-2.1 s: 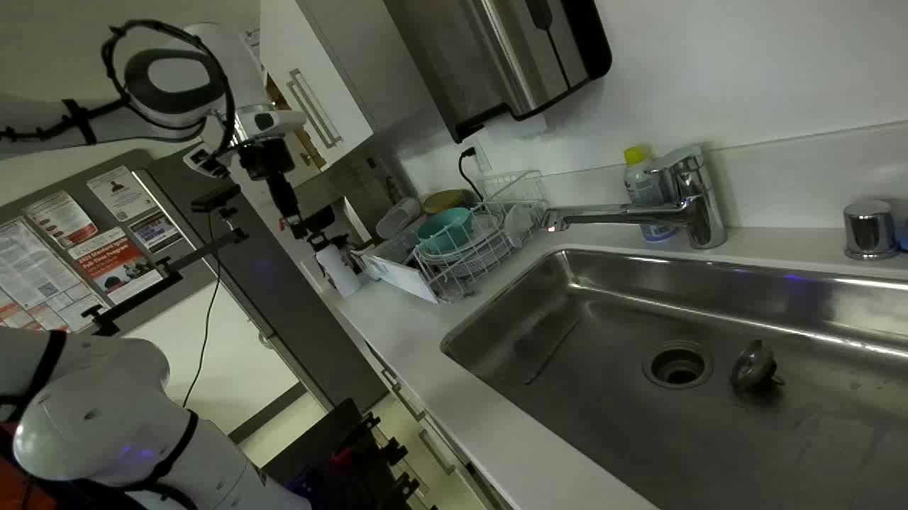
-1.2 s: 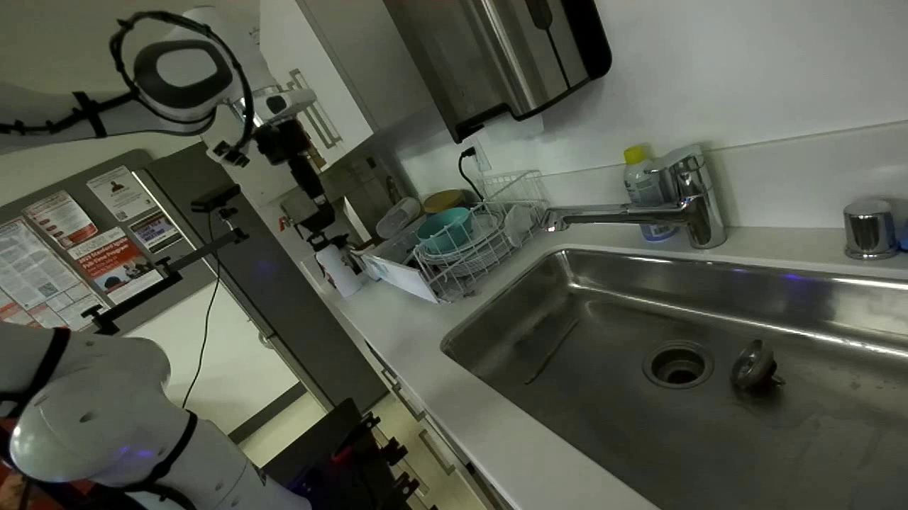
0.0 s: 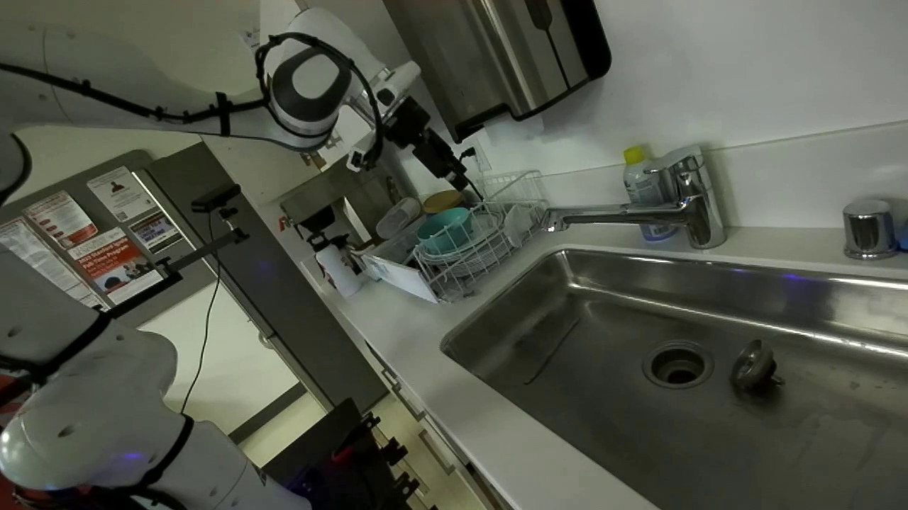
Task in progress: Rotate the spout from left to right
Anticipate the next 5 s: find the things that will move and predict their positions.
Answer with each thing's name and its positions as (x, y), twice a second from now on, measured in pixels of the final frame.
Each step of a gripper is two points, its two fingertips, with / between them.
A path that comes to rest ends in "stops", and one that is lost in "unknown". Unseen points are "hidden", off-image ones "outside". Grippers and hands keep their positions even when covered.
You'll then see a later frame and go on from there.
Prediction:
gripper: (465, 185)/(463, 173) (489, 185)/(487, 168) (528, 201)/(526, 180) (545, 213)/(542, 191) (555, 219)/(552, 198) (567, 223)/(564, 201) (580, 225)/(577, 209) (583, 221)/(580, 212) (589, 224)/(583, 217) (600, 228)/(591, 223) (602, 229)/(592, 224)

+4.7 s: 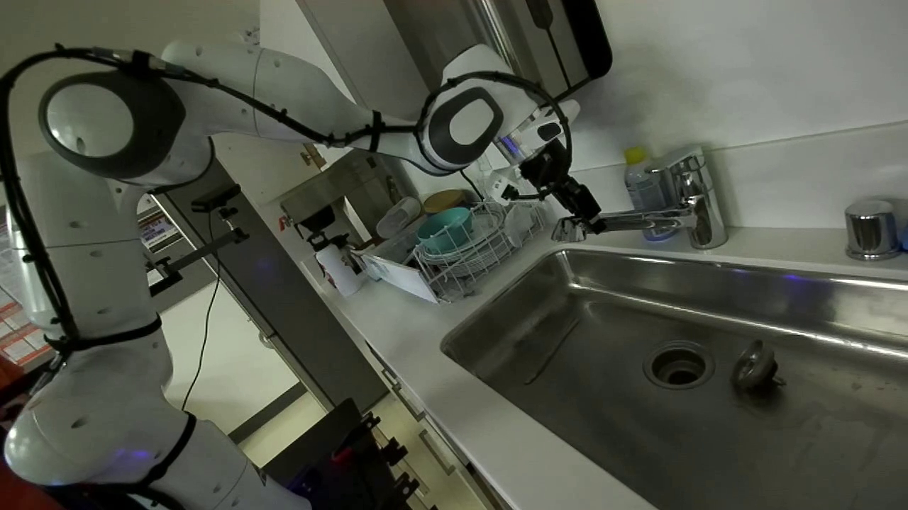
chrome faucet spout: (630, 222) (636, 224) (642, 226) (648, 227) (653, 227) (667, 227) (685, 226) (691, 225) (694, 224) (696, 224) (704, 223)
gripper: (602, 229)/(592, 224) (602, 229)/(592, 225) (625, 235)/(608, 231) (645, 236)/(623, 233) (644, 235)/(622, 232) (673, 234)/(646, 233) (702, 230)/(670, 230) (703, 228)/(670, 229) (714, 225)/(680, 228) (715, 224)/(682, 227) (767, 202)/(702, 212)

